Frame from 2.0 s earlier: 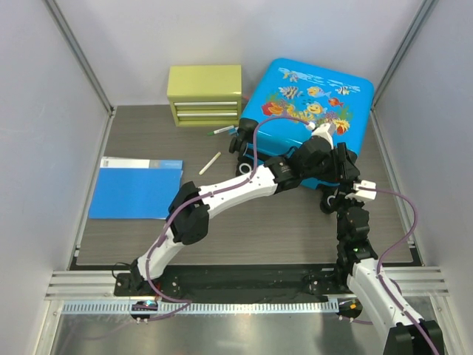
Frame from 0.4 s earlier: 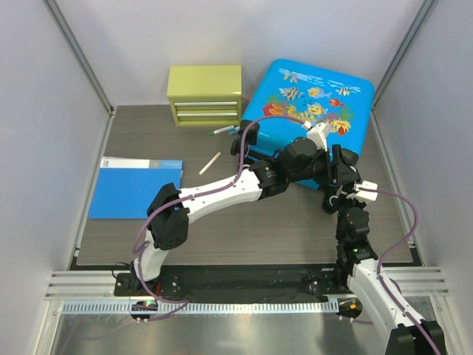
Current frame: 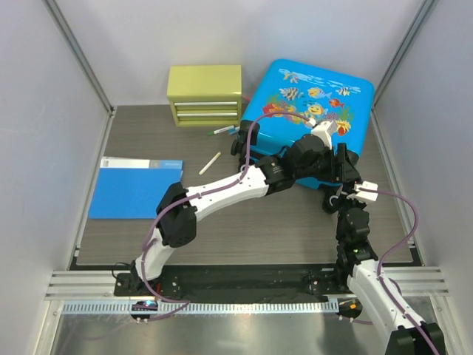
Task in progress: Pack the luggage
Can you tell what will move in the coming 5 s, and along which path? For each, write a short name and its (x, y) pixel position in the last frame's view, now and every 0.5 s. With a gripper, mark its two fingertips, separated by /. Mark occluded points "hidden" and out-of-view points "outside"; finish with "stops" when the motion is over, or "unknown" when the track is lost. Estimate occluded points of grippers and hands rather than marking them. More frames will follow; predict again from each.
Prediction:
blue fish-print suitcase: (307, 127) (307, 127) (307, 127) (309, 127) (308, 127) (305, 126) (301, 125) (297, 126) (292, 126) (289, 126) (288, 127)
robot's left gripper: (342, 173)/(359, 175) (335, 174)/(355, 178) (340, 173)/(360, 176) (348, 173)/(358, 173) (342, 172)/(352, 173) (333, 168)/(343, 168) (323, 170)/(333, 170) (307, 172)/(316, 172) (291, 171)/(300, 171) (281, 170)/(289, 169) (275, 170)/(283, 169)
robot's right gripper: (347, 185)/(347, 185) (347, 185)/(347, 185) (347, 185)/(347, 185) (350, 185)/(350, 185) (352, 185)/(352, 185) (353, 178)/(353, 178) (365, 178)/(365, 178) (342, 161)/(356, 162) (322, 173)/(335, 172) (305, 182)/(318, 179) (295, 187)/(307, 183)

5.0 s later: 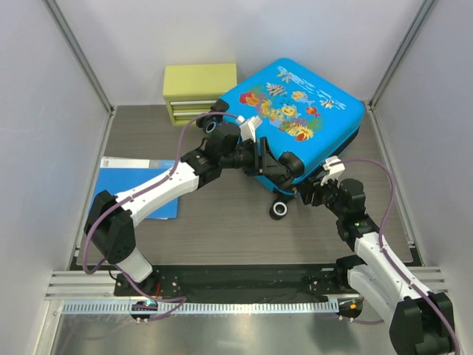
robot's right gripper: (296, 187)/(308, 182) (287, 191)/(296, 186) (286, 188)/(295, 185) (289, 187)/(299, 185) (293, 184)/(316, 187) (283, 196)/(304, 197) (276, 193)/(292, 192) (281, 191)/(293, 191) (291, 191)/(291, 191) (309, 182)/(309, 182) (280, 193)/(292, 192)

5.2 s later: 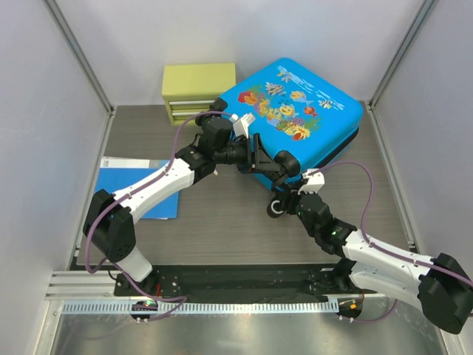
robot's right gripper: (280, 192)/(293, 191) (289, 191)/(293, 191) (302, 186)/(302, 186) (292, 190)/(299, 190) (284, 190)/(296, 191) (280, 191)/(292, 192) (285, 191)/(287, 191) (294, 188)/(294, 188) (289, 191)/(293, 191) (277, 196)/(289, 196) (276, 192)/(289, 193)

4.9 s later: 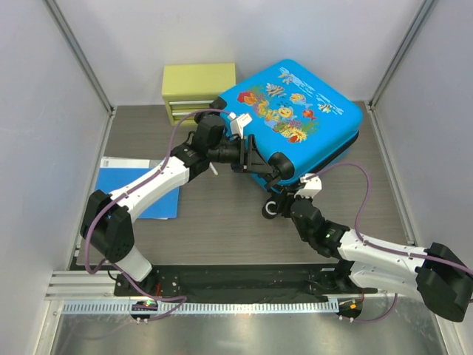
robot's left gripper: (263, 169)/(270, 168) (262, 169)/(269, 169) (261, 169)/(268, 169) (260, 169)/(267, 169) (260, 169)/(266, 169) (259, 169)/(266, 169) (257, 168)/(263, 168) (245, 143)/(246, 143) (254, 153)/(265, 156) (258, 165)/(273, 171) (266, 176)/(279, 183)
robot's right gripper: (276, 194)/(289, 195) (276, 193)/(286, 193) (281, 193)/(281, 193) (289, 191)/(289, 191) (278, 192)/(291, 193) (275, 193)/(288, 194) (279, 190)/(288, 191) (282, 190)/(290, 191) stops

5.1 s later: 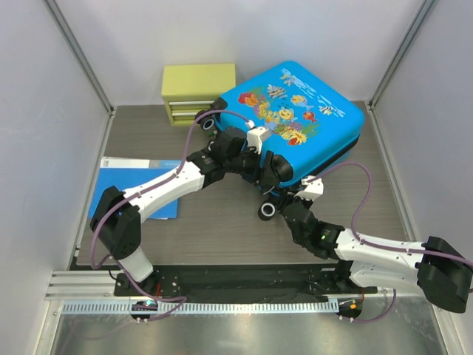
robot's right gripper: (283, 190)/(291, 191) (291, 189)/(291, 189) (301, 189)/(303, 189) (274, 200)/(290, 198) (276, 195)/(289, 194) (280, 196)/(284, 196) (283, 195)/(283, 195) (281, 195)/(287, 194) (275, 198)/(286, 194) (269, 200)/(280, 195) (272, 198)/(282, 195)

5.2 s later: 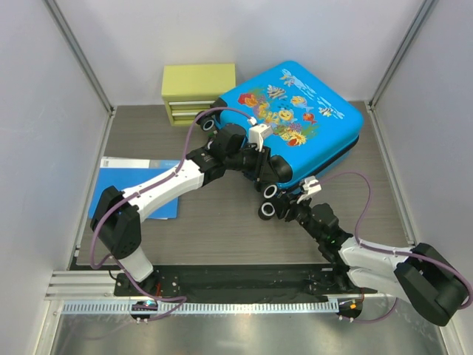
robot's right gripper: (272, 198)/(280, 195) (277, 194)/(278, 194) (288, 196)/(288, 196) (293, 193)/(294, 193) (304, 189)/(305, 190) (317, 186)/(318, 186) (328, 179)/(328, 179) (344, 166)/(344, 166) (356, 152)/(356, 153) (361, 140)/(361, 140) (365, 137)/(375, 142)

